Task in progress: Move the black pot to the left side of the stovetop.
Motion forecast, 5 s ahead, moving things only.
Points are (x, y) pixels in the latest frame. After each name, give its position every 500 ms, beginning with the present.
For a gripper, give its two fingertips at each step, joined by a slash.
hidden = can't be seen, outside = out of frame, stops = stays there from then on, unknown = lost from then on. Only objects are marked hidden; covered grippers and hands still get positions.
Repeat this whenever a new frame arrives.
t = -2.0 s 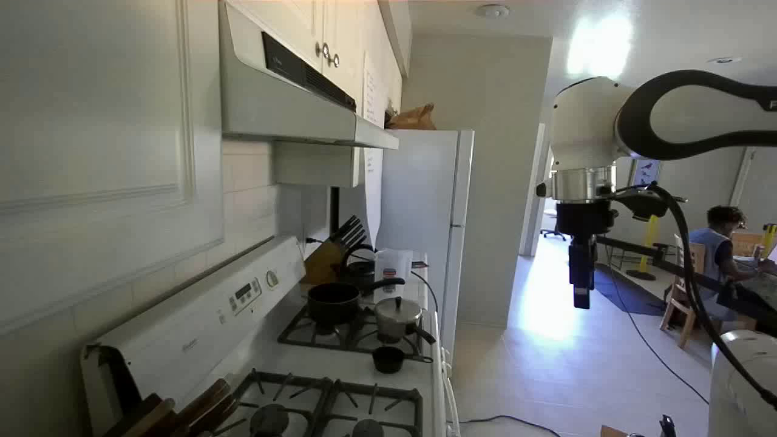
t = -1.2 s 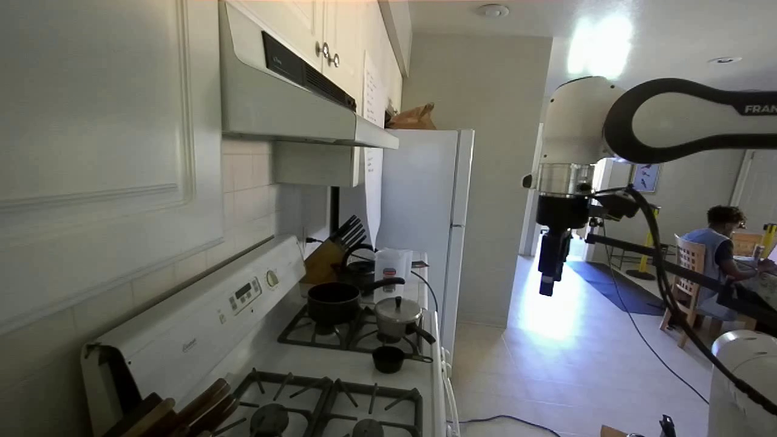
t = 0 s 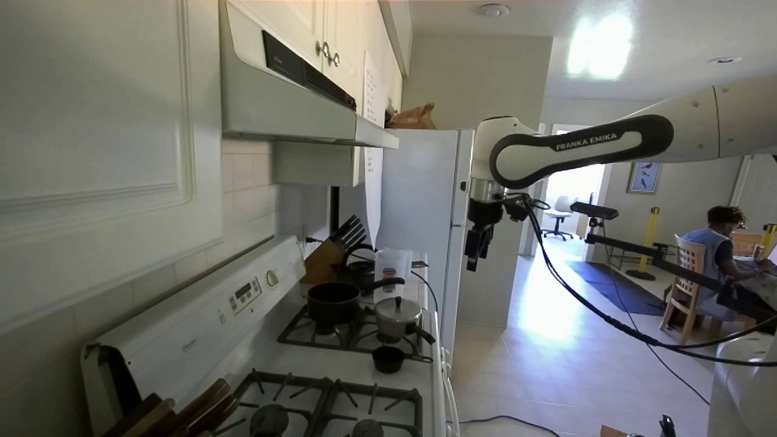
gripper: (482, 257)/(472, 269) (462, 259)/(460, 271) (443, 263)/(444, 274) (439, 263)/(440, 273) (416, 252)/(417, 268) (402, 256)/(405, 275) (392, 261)/(393, 280) (381, 265)/(382, 285) (381, 269)/(382, 289) (383, 271)/(384, 287) (383, 276)/(383, 284)

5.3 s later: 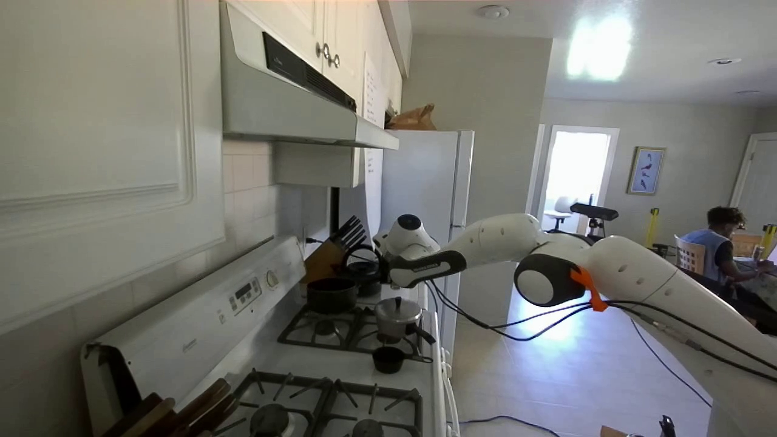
gripper: (383, 274)/(383, 282) (376, 265)/(375, 271) (374, 263)/(372, 270) (376, 264)/(374, 271) (375, 265)/(373, 271) (371, 257)/(368, 263) (376, 262)/(374, 269) (368, 262)/(368, 270) (366, 268)/(365, 276) (368, 252)/(365, 260) (368, 253)/(365, 260)

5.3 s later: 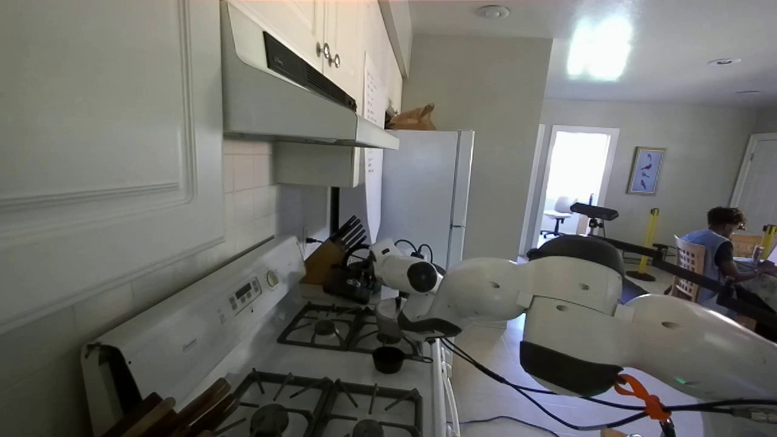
black saucepan: (348, 284) (331, 278) (315, 275) (312, 278) (310, 311) (298, 334) (288, 353) (279, 371) (278, 387) stops
gripper: (363, 261)/(361, 269) (345, 254)/(344, 263) (334, 256)/(334, 265) (344, 261)/(343, 271) (339, 294)/(340, 305) (340, 319)/(341, 330) (346, 328)/(346, 339) (341, 352)/(341, 364) (341, 366)/(341, 378) (343, 368)/(343, 381) (345, 360)/(345, 388)

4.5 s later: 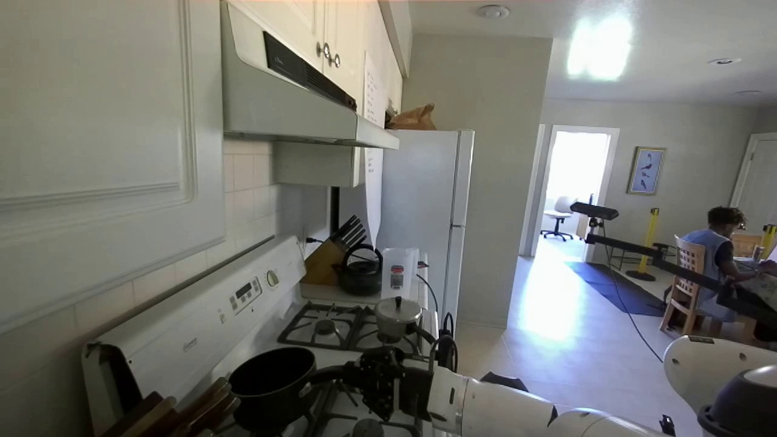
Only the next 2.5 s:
gripper: (343, 368)/(343, 381) (345, 360)/(346, 389) (347, 363)/(351, 406) (350, 383)/(361, 426) (350, 365)/(365, 411) (371, 331)/(389, 379)

